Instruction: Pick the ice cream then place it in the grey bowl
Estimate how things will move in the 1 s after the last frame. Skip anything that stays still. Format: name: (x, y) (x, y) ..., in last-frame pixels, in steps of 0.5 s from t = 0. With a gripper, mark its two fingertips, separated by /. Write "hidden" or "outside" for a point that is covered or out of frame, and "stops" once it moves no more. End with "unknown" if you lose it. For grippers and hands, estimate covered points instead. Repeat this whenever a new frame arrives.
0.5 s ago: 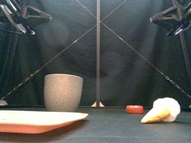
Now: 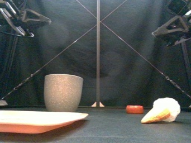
right gripper: (152, 33)/(153, 35) (155, 79)/(152, 76) (173, 106)/(156, 104)

